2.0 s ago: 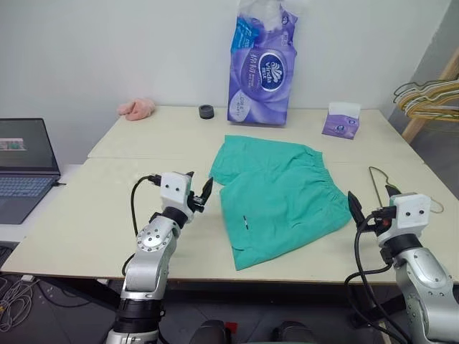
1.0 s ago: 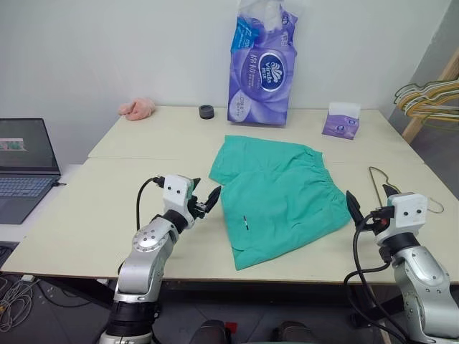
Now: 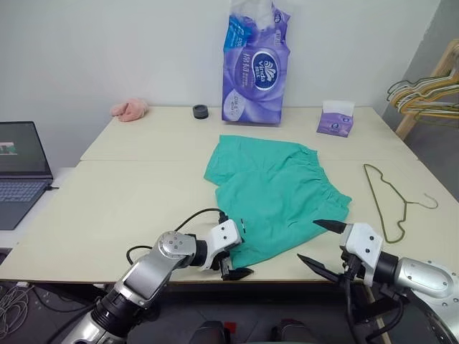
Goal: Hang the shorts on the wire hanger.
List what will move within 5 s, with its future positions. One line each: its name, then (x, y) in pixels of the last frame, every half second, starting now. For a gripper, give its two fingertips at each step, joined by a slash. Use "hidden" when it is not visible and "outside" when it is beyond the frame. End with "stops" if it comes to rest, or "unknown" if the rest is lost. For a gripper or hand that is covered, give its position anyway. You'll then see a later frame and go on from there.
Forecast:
teal shorts: (273, 196) (270, 190) (267, 186) (263, 183) (257, 212) (262, 224) (265, 232) (268, 235) (263, 236) (260, 236) (259, 236)
green wire hanger: (392, 203) (390, 202) (387, 200) (386, 200) (387, 201) (386, 200) (386, 200) (389, 201) (383, 198) (377, 194) (361, 197)
left gripper: (245, 240)/(254, 272) (243, 232)/(248, 247) (243, 225)/(245, 227) (234, 224)/(235, 226) (212, 275)/(214, 279) (217, 296)/(219, 299) (225, 300)/(227, 316) (242, 234)/(251, 269) (261, 181)/(273, 215) (263, 178)/(274, 212) (264, 178)/(275, 211)
right gripper: (297, 254)/(313, 221) (316, 241)/(325, 210) (328, 228)/(328, 199) (320, 203)/(318, 199) (322, 244)/(321, 241) (330, 258)/(328, 255) (339, 274)/(329, 259) (352, 233)/(358, 199) (382, 209)/(406, 192) (377, 221)/(399, 200) (383, 226)/(386, 223)

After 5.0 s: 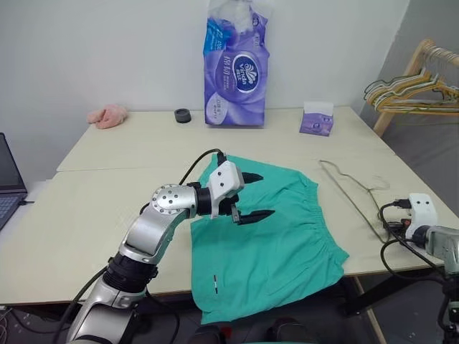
green wire hanger: (361, 197) (336, 175) (271, 186) (261, 187) (252, 186) (252, 186) (252, 179) (263, 204) (267, 206) (264, 210) (268, 205)
left gripper: (264, 178)/(275, 211) (216, 145)/(235, 164) (206, 185)/(216, 205) (213, 204)/(218, 218) (217, 222)/(219, 229) (219, 224)/(220, 228) (221, 219)/(222, 221) (220, 225)/(222, 229) (222, 223)/(223, 227) (224, 221)/(225, 227) (224, 203)/(227, 215)
right gripper: (383, 226)/(386, 223) (368, 201)/(370, 196) (320, 185)/(318, 181) (309, 179)/(307, 176) (301, 175)/(299, 171) (301, 174)/(299, 171) (297, 218)/(301, 189) (311, 220)/(320, 191) (306, 227)/(310, 206) (308, 225)/(309, 217) (311, 227)/(313, 224)

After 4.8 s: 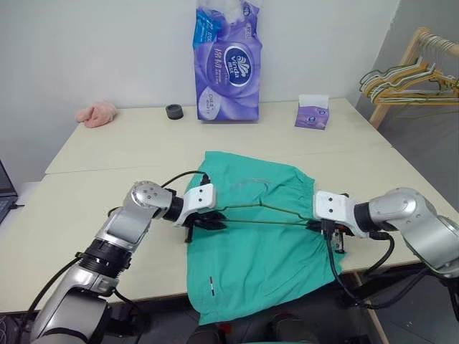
teal shorts: (257, 236) (257, 236) (257, 236) (254, 235) (252, 234) (253, 233) (252, 232) (250, 230) (246, 234) (243, 238) (242, 239)
green wire hanger: (259, 211) (280, 195) (351, 199) (364, 214) (342, 214) (334, 211) (326, 198) (308, 178) (284, 183) (266, 195) (261, 195)
left gripper: (226, 218)/(227, 227) (220, 181)/(227, 197) (218, 188)/(225, 202) (232, 178)/(237, 198) (223, 171)/(229, 189) (220, 166)/(227, 183) (220, 159)/(229, 177) (215, 147)/(228, 169) (219, 157)/(225, 184) (226, 177)/(227, 208) (228, 199)/(229, 210)
right gripper: (306, 227)/(306, 224) (320, 228)/(322, 224) (366, 252)/(369, 249) (374, 272)/(377, 268) (366, 268)/(368, 264) (365, 261)/(368, 258) (354, 242)/(356, 239) (334, 220)/(336, 217) (318, 216)/(320, 213) (308, 219)/(311, 216) (306, 217)/(308, 214)

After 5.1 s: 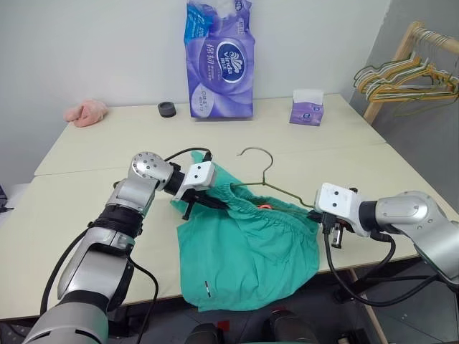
teal shorts: (242, 239) (244, 241) (242, 240) (242, 241) (248, 242) (253, 245) (259, 242) (265, 236) (269, 235) (272, 235) (272, 237)
green wire hanger: (261, 195) (267, 193) (263, 190) (262, 189) (256, 190) (249, 200) (255, 205) (268, 202) (273, 204) (277, 206) (280, 208)
left gripper: (228, 204)/(229, 209) (232, 206)/(234, 210) (229, 206)/(230, 209) (228, 206)/(229, 209) (220, 209)/(221, 213) (211, 219)/(212, 222) (216, 220)/(217, 223) (230, 212)/(231, 215) (235, 213)/(237, 217) (239, 216)/(241, 219) (241, 218)/(242, 221)
right gripper: (306, 216)/(308, 214) (316, 231)/(317, 213) (310, 239)/(323, 225) (302, 243)/(318, 234) (310, 236)/(317, 232) (319, 230)/(322, 227) (323, 219)/(326, 215) (317, 208)/(321, 201) (311, 222)/(319, 202) (316, 227)/(324, 206) (314, 229)/(323, 211)

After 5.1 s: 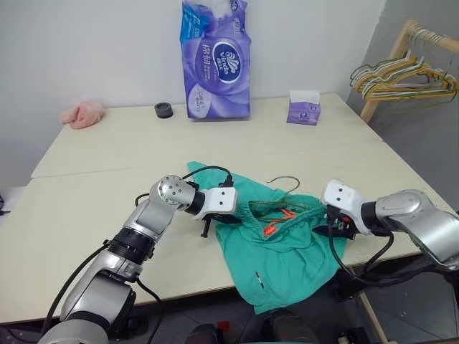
teal shorts: (272, 237) (270, 239) (271, 237) (270, 236) (270, 237) (272, 238) (275, 235) (292, 226) (309, 217) (360, 202) (411, 203)
green wire hanger: (280, 208) (278, 209) (278, 206) (283, 206) (289, 209) (296, 215) (303, 208) (340, 198) (376, 188) (424, 173) hidden
left gripper: (241, 218)/(242, 221) (240, 217)/(241, 221) (245, 191)/(245, 211) (227, 191)/(228, 210) (217, 192)/(218, 196) (217, 192)/(219, 196) (226, 191)/(228, 196) (260, 183)/(263, 195) (293, 175)/(297, 195) (353, 167)/(354, 194) (400, 155)/(401, 187)
right gripper: (311, 229)/(321, 211) (308, 226)/(310, 222) (308, 228)/(311, 224) (312, 229)/(314, 225) (317, 233)/(319, 229) (324, 241)/(326, 237) (326, 236)/(328, 232) (343, 235)/(346, 232) (360, 235)/(363, 232) (387, 226)/(391, 224) outside

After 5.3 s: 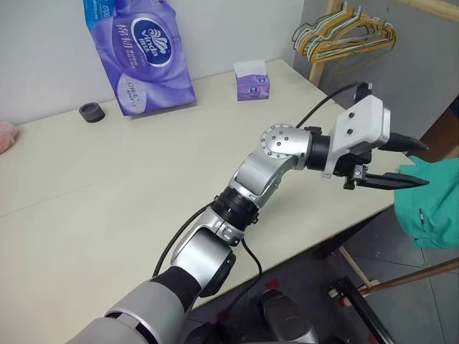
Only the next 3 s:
teal shorts: (441, 203) (449, 234) (448, 244) (449, 240) (447, 244) (447, 274) (449, 333)
left gripper: (429, 148)/(430, 183) (436, 140)/(437, 175) (438, 136)/(439, 170) (443, 137)/(442, 171) (388, 143)/(391, 172) (276, 147)/(286, 160) (172, 152)/(187, 153)
right gripper: outside outside outside outside outside (345, 158)/(382, 146) (278, 163)/(305, 151)

